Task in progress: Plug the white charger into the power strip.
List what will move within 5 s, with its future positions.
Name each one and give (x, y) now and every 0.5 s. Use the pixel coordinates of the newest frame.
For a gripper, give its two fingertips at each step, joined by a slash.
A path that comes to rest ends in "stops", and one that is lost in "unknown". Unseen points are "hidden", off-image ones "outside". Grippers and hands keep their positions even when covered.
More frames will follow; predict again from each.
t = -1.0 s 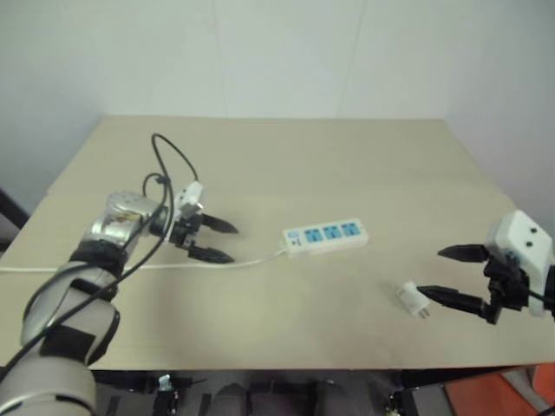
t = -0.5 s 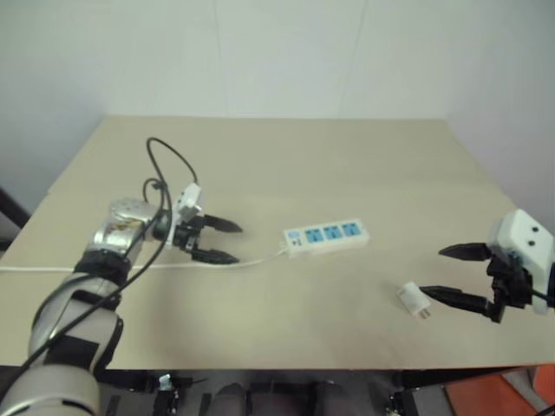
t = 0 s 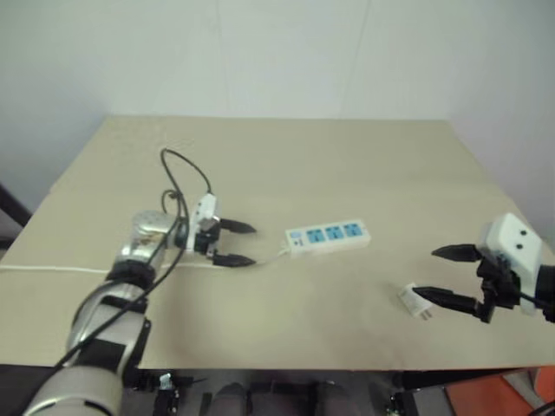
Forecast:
white power strip with blue sockets: (326, 237) (326, 237) (326, 237) (326, 237) (326, 237) (318, 251) (308, 267) (308, 272) stops
white charger: (414, 299) (414, 299) (414, 299) (414, 299) (414, 299) (414, 299) (414, 299) (414, 299) (414, 299) (412, 297) (380, 254)
left gripper: (257, 231)/(257, 263) (276, 230)/(281, 259) (292, 224)/(304, 251) (296, 230)/(309, 257) (296, 231)/(308, 256) (287, 239)/(296, 267) (276, 250)/(279, 279) (276, 254)/(278, 284) stops
right gripper: (431, 253)/(411, 289) (409, 245)/(389, 279) (401, 245)/(380, 279) (398, 249)/(376, 282) (393, 244)/(370, 276) (390, 254)/(374, 275) (388, 267)/(379, 276) (391, 272)/(385, 280) (394, 279)/(388, 287) (397, 283)/(393, 292) (375, 237)/(364, 252)

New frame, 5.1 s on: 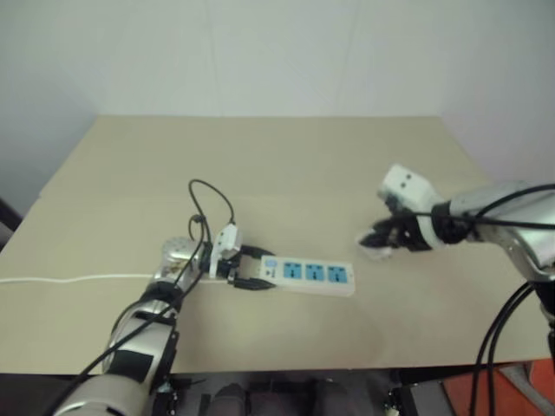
white power strip with blue sockets: (308, 276) (307, 275) (299, 273) (294, 275) stops
white charger: (374, 245) (310, 239) (285, 240) (279, 252) (277, 254) (278, 256) (282, 259) stops
left gripper: (276, 256)/(277, 286) (275, 255)/(276, 286) (268, 255)/(269, 285) (263, 258)/(265, 287) (262, 259)/(265, 289) (262, 260)/(265, 289) (263, 260)/(266, 289) (262, 261)/(264, 290) (263, 261)/(265, 291) (258, 259)/(258, 295) (223, 255)/(218, 294)
right gripper: (371, 228)/(358, 244) (308, 224)/(302, 238) (285, 225)/(279, 239) (280, 236)/(274, 250) (277, 239)/(272, 252) (278, 242)/(273, 256) (283, 246)/(278, 260) (280, 247)/(275, 263) (281, 248)/(275, 270) (294, 243)/(290, 278) (354, 236)/(347, 273)

